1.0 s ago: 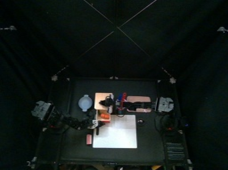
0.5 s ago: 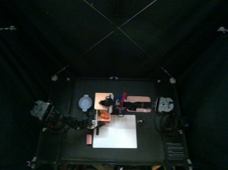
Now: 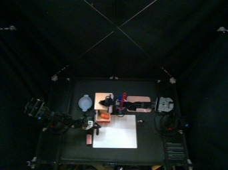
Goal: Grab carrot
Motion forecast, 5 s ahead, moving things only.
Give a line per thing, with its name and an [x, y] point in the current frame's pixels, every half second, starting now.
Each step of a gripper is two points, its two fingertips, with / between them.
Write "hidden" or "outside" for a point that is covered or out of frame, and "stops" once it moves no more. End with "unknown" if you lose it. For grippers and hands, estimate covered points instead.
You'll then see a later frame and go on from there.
robot's left gripper: [97, 128]/[101, 128] [96, 125]/[96, 127] [93, 112]/[92, 117] [93, 109]/[92, 115] [95, 110]/[94, 117] [94, 104]/[94, 111] [92, 98]/[93, 104] [91, 96]/[92, 102] [90, 96]/[91, 102] [88, 95]/[91, 101] [88, 95]/[90, 100]
robot's right gripper: [100, 104]/[100, 103] [99, 104]/[99, 103] [100, 106]/[100, 105] [109, 107]/[109, 107] [105, 108]/[105, 107] [105, 109]/[105, 108] [105, 113]/[105, 112] [102, 118]/[103, 112] stops

